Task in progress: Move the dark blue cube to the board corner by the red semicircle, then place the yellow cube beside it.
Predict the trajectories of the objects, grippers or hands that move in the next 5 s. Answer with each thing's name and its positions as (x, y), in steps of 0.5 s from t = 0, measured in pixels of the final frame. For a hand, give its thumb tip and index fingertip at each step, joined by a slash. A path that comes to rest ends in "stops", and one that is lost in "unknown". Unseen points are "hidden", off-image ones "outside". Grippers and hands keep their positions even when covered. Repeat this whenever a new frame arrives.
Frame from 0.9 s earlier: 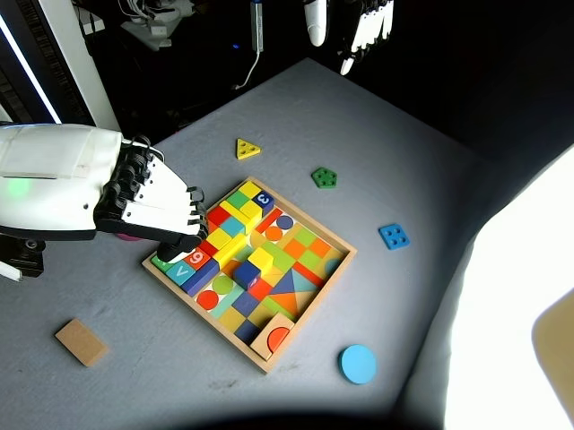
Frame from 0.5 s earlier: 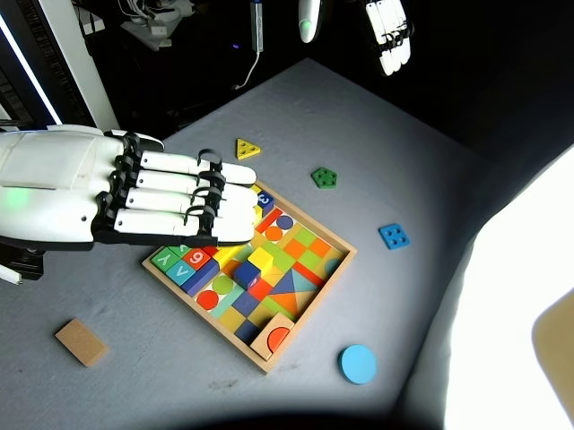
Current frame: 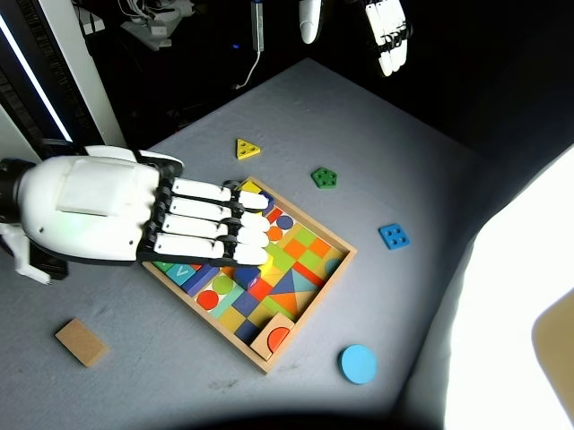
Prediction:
dark blue cube: (247, 275) hidden hidden hidden hidden hidden hidden hidden hidden (248, 331) (248, 331)
left robot hand: (196, 202)/(267, 202) (231, 228)/(285, 258) (230, 240)/(276, 267) (228, 245)/(269, 268) (225, 250)/(264, 272) (216, 280)/(255, 308) (222, 295)/(261, 324) (227, 297)/(270, 328) (241, 277)/(297, 314) (242, 228)/(299, 263) (241, 227)/(295, 257)

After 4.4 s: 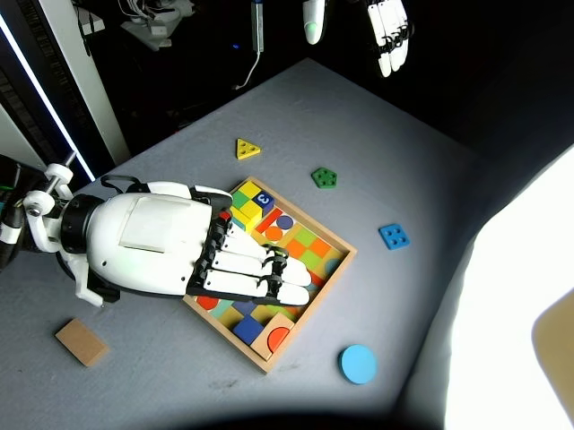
left robot hand: (242, 228)/(300, 264) (242, 228)/(296, 259) (241, 227)/(292, 253) (240, 226)/(288, 247) (241, 231)/(284, 251) (242, 240)/(283, 260) (243, 260)/(284, 283) (242, 281)/(285, 307) (246, 283)/(296, 315) (245, 249)/(304, 282) (221, 215)/(264, 252)

